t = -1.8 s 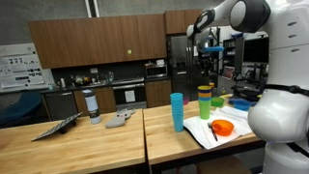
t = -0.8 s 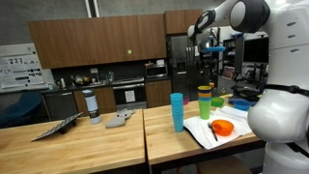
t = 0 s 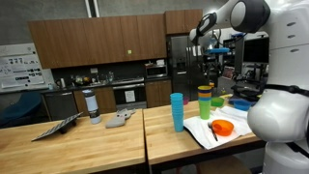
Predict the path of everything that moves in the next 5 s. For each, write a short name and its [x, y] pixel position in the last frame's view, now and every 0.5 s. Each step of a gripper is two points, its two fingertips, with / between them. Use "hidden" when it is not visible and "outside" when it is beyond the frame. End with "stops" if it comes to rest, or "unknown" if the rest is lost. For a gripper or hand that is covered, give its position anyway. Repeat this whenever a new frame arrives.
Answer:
stack of multicolored cups: [205, 103] [205, 103] [205, 103] [205, 103] [205, 103] [204, 103] [205, 103] [204, 103] [204, 103] [199, 103] [197, 103]
gripper: [219, 78]/[208, 79] [218, 82]/[207, 84] [219, 85]/[209, 88] [215, 86]/[205, 90] [213, 90]/[203, 94] [212, 91]/[203, 94] [211, 93]/[207, 95] [210, 96]/[209, 96] [210, 95]/[208, 96] [203, 95]/[202, 95] [199, 95]/[198, 95]

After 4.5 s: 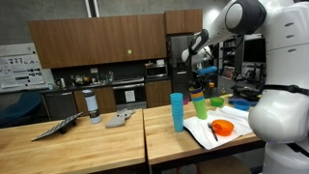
stack of multicolored cups: [198, 103] [196, 103] [194, 103] [193, 102] [192, 104] [192, 106] [193, 108] [194, 108] stops
dark fork: [213, 131] [213, 131] [213, 131] [213, 131] [214, 132] [214, 134] [214, 137] stops
gripper: [203, 95]/[201, 95] [199, 95]/[197, 95] [197, 92]/[195, 92] [193, 87]/[191, 88] [192, 90]/[190, 90] [195, 94]/[194, 93] [198, 94]/[196, 94] [198, 93]/[197, 93] [200, 91]/[198, 91] [198, 91]/[196, 91] [196, 93]/[194, 93]

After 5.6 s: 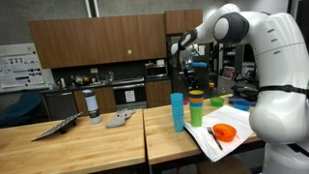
gripper: [196, 92]/[193, 93] [199, 89]/[191, 91] [205, 84]/[196, 86] [211, 84]/[202, 85] [214, 88]/[204, 89] [211, 92]/[202, 94] [206, 91]/[197, 93] [205, 92]/[197, 93] [206, 90]/[198, 92] [207, 88]/[199, 90] [206, 85]/[198, 89]

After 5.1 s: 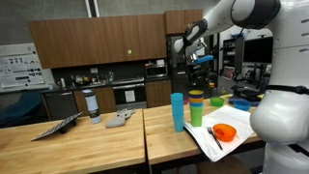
gripper: [206, 85]/[197, 89] [205, 87]/[196, 91] [207, 90]/[198, 94] [204, 93]/[195, 97] [201, 94]/[192, 98] [198, 94]/[193, 97] [197, 96]/[195, 96] [196, 96]/[195, 96] [197, 94]/[196, 95] [196, 92]/[194, 92] [194, 89]/[193, 90]

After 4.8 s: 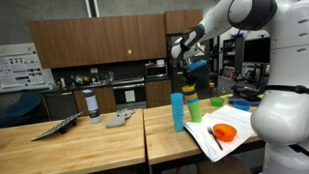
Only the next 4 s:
gripper: [195, 90]/[193, 90] [192, 89]/[191, 90] [193, 92]/[191, 93] [201, 94]/[199, 95] [205, 96]/[202, 97] [206, 96]/[202, 98] [208, 94]/[200, 97] [207, 86]/[198, 90] [204, 76]/[196, 82]

